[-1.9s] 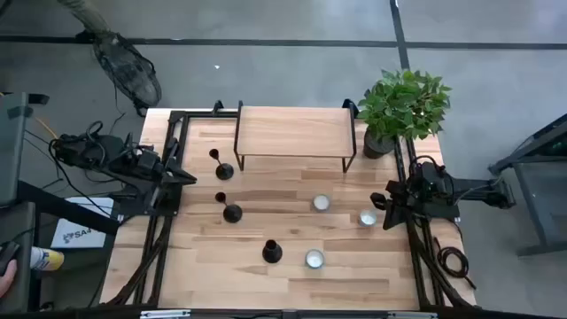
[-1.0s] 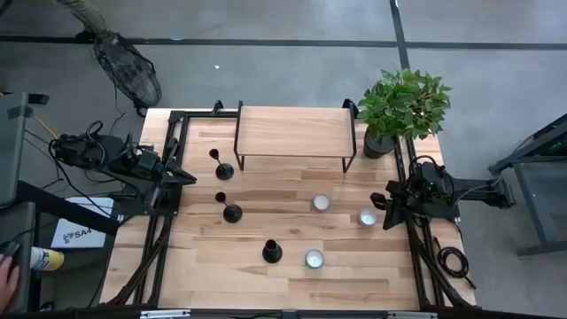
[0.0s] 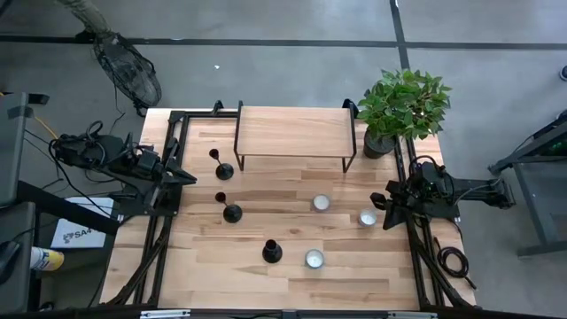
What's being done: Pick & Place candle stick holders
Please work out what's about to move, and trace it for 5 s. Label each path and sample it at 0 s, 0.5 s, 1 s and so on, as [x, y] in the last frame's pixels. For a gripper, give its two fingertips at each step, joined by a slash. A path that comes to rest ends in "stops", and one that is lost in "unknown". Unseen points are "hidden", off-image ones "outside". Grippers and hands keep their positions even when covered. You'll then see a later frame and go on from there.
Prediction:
robot's right gripper: [386, 229]/[386, 229] [387, 229]/[387, 229] [371, 213]/[371, 213] [361, 193]/[361, 193] [354, 184]/[354, 184] [349, 182]/[349, 182] [347, 187]/[347, 187] [351, 192]/[351, 192] [354, 215]/[354, 215] [370, 241]/[370, 241] [373, 245]/[380, 240]

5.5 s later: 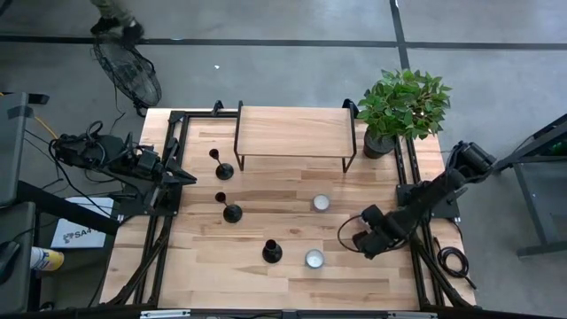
white tealight candle: hidden hidden hidden [367, 218] [366, 219] [365, 219] [349, 205] [330, 178] [321, 148] [317, 128] [321, 121]
robot's right gripper: [368, 238]/[383, 229] [361, 228]/[375, 218] [356, 222]/[371, 211] [356, 227]/[370, 217] [356, 228]/[367, 218] [357, 231]/[368, 221] [337, 223]/[346, 211] [320, 193]/[327, 179] [313, 158]/[320, 145] [312, 136]/[320, 123] [316, 128]/[325, 116]

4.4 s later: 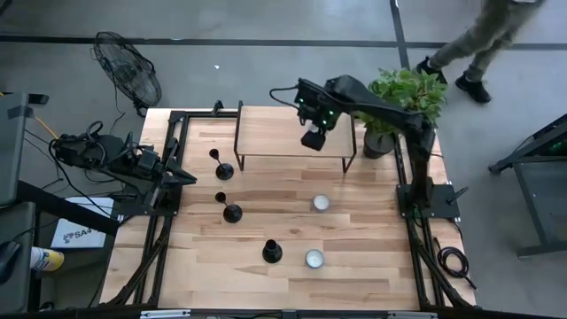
white tealight candle: [315, 130] [322, 120] [318, 126] [313, 134] [315, 141] [316, 138] [315, 137] [315, 137] [315, 137] hidden hidden
robot's right gripper: [313, 141]/[320, 126] [316, 129]/[325, 117] [315, 127]/[326, 116] [307, 146]/[316, 132] [311, 150]/[320, 137] [311, 148]/[320, 136] [310, 148]/[321, 133] [313, 148]/[324, 133] [312, 151]/[323, 135] [311, 176]/[322, 157] [318, 198]/[328, 180]

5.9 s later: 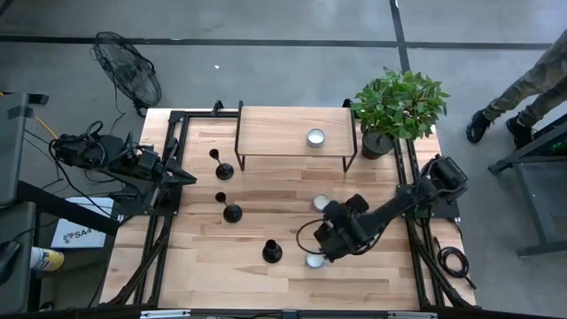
robot's right gripper: [324, 219]/[339, 205] [322, 219]/[337, 207] [320, 218]/[333, 206] [318, 216]/[330, 203] [320, 216]/[332, 203] [320, 216]/[332, 203] [319, 216]/[332, 202] [318, 212]/[331, 198] [316, 211]/[329, 197] [314, 210]/[327, 196] [312, 209]/[325, 194]

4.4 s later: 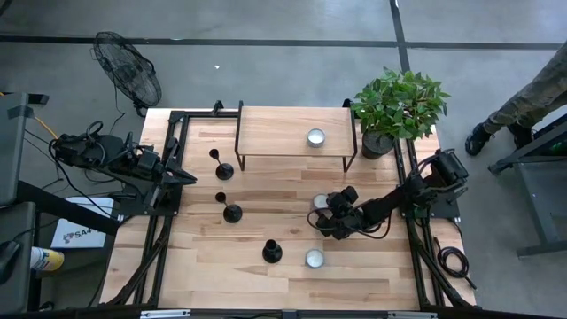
white tealight candle: [321, 203] [321, 203] [321, 202] [322, 200] [318, 199] [309, 194] [309, 185] [316, 173] [322, 162] [334, 152] [339, 145]
robot's right gripper: [315, 210]/[328, 196] [312, 209]/[325, 194] [312, 208]/[324, 193] [313, 205]/[323, 193] [307, 206]/[317, 194] [295, 204]/[305, 191] [306, 176]/[321, 168] [315, 165]/[331, 158] [313, 158]/[329, 152] [323, 151]/[340, 146] [328, 142]/[345, 140]

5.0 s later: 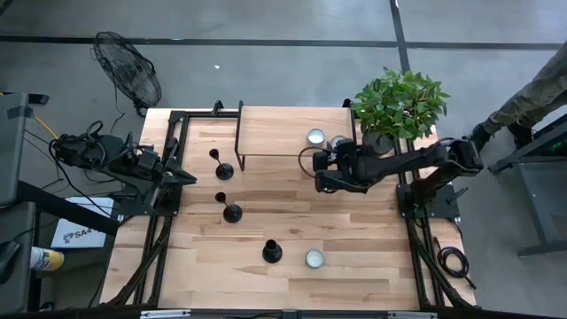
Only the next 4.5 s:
white tealight candle: [315, 137] [315, 137] [315, 137] [315, 137] [315, 134] [315, 129] [315, 127] stops
white tealight candle: [339, 145] [339, 144] [334, 150] [326, 150] [327, 145] [329, 139] [330, 137] stops
robot's right gripper: [328, 142]/[345, 140] [328, 143]/[345, 140] [322, 151]/[338, 147] [315, 152]/[331, 148] [318, 144]/[335, 141] [320, 137]/[337, 135] stops

